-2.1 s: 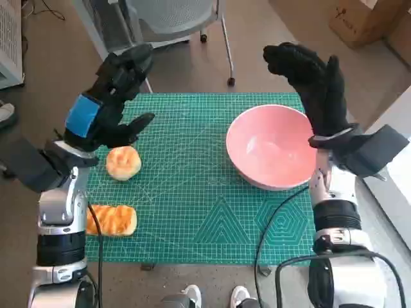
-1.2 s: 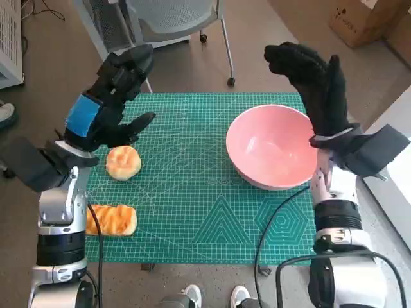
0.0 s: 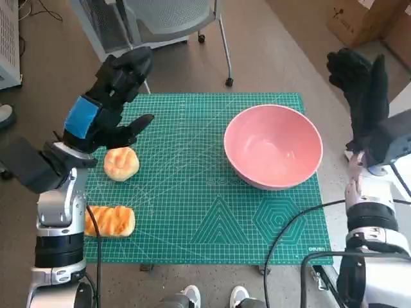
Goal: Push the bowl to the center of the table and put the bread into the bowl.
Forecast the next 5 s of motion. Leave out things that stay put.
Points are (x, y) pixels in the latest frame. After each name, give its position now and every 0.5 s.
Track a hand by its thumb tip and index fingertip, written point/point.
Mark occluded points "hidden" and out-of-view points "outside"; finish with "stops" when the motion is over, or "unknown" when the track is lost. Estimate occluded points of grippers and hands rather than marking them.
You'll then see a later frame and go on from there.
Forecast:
pink bowl: (275, 147) (275, 147) (275, 147) (263, 151) (244, 155) (226, 158) (218, 159) (215, 160) stops
hand on the left: (153, 116)/(150, 49) (153, 117)/(150, 50) (151, 119)/(148, 54) (142, 124)/(137, 59) (132, 130)/(124, 67) (123, 135)/(113, 73) (120, 138)/(107, 75) (118, 139)/(105, 76) (116, 150)/(106, 85) (107, 180)/(109, 110) (105, 221)/(120, 152)
hand on the right: (381, 56)/(330, 56) (371, 80)/(330, 87) (348, 99)/(314, 109) (328, 103)/(294, 114) (305, 98)/(272, 110) (284, 91)/(252, 104) (282, 80)/(248, 93) (292, 65)/(253, 76) (314, 47)/(261, 48) (325, 44)/(258, 39) (314, 46)/(248, 41)

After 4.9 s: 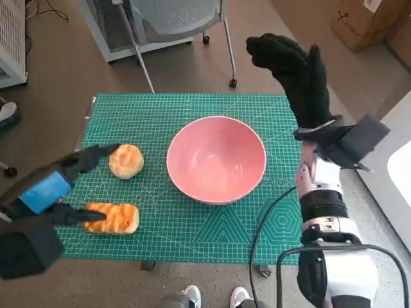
long ridged bread: (109, 220) (109, 220) (109, 220) (109, 219) (108, 214) (106, 211) (106, 197) (126, 167) (172, 145) (203, 142) (207, 154)
hand on the left: (105, 217)/(119, 146) (105, 239)/(125, 175) (111, 250)/(135, 193) (112, 244)/(133, 194) (112, 234)/(132, 194) (110, 227)/(131, 195) (109, 215)/(131, 182) (128, 186)/(154, 150) (170, 162)/(201, 131) (199, 159)/(232, 131) (204, 166)/(238, 133)
hand on the right: (315, 46)/(249, 41) (310, 46)/(246, 41) (306, 46)/(243, 43) (308, 47)/(244, 44) (310, 47)/(246, 44) (314, 47)/(248, 44) (316, 48)/(249, 45) (316, 50)/(251, 47) (317, 54)/(254, 51) (325, 59)/(263, 55) (330, 61)/(268, 56)

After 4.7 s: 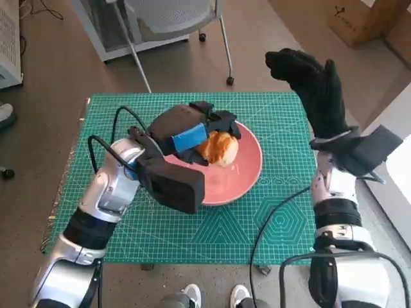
long ridged bread: (211, 146) (205, 159) (198, 172) (207, 173) (224, 169) stops
hand on the left: (207, 163)/(240, 136) (202, 167)/(237, 130) (196, 172)/(234, 124) (165, 165)/(198, 106) (125, 166)/(153, 100) (110, 177)/(132, 113) (112, 182)/(133, 124) (119, 181)/(140, 131) (125, 179)/(145, 136) (127, 177)/(144, 143) (127, 175)/(141, 151)
hand on the right: (330, 61)/(268, 56) (330, 61)/(268, 56) (330, 61)/(268, 55) (326, 61)/(264, 56) (321, 59)/(260, 56) (318, 59)/(257, 56) (317, 57)/(256, 55) (322, 55)/(261, 54) (325, 56)/(263, 54) (327, 56)/(264, 54) (329, 56)/(265, 54)

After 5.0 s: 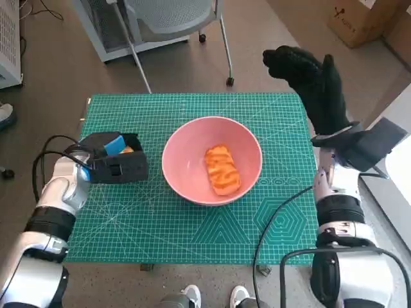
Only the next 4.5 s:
round bread bun: (123, 160) (121, 144) (120, 127) (143, 126) (175, 134) (206, 142) (202, 151) (187, 164) (192, 167) (193, 164)
hand on the left: (127, 175)/(141, 151) (124, 159)/(141, 135) (120, 144)/(141, 119) (145, 145)/(165, 118) (174, 153)/(197, 128) (202, 160)/(229, 139) (198, 166)/(232, 137) (200, 162)/(231, 112) (182, 139)/(189, 66) (165, 113)/(152, 31)
hand on the right: (329, 56)/(265, 54) (326, 56)/(263, 55) (323, 57)/(260, 56) (324, 59)/(262, 57) (327, 61)/(264, 58) (329, 63)/(266, 59) (332, 64)/(269, 58) (333, 62)/(269, 56) (331, 60)/(267, 55) (328, 55)/(264, 51)

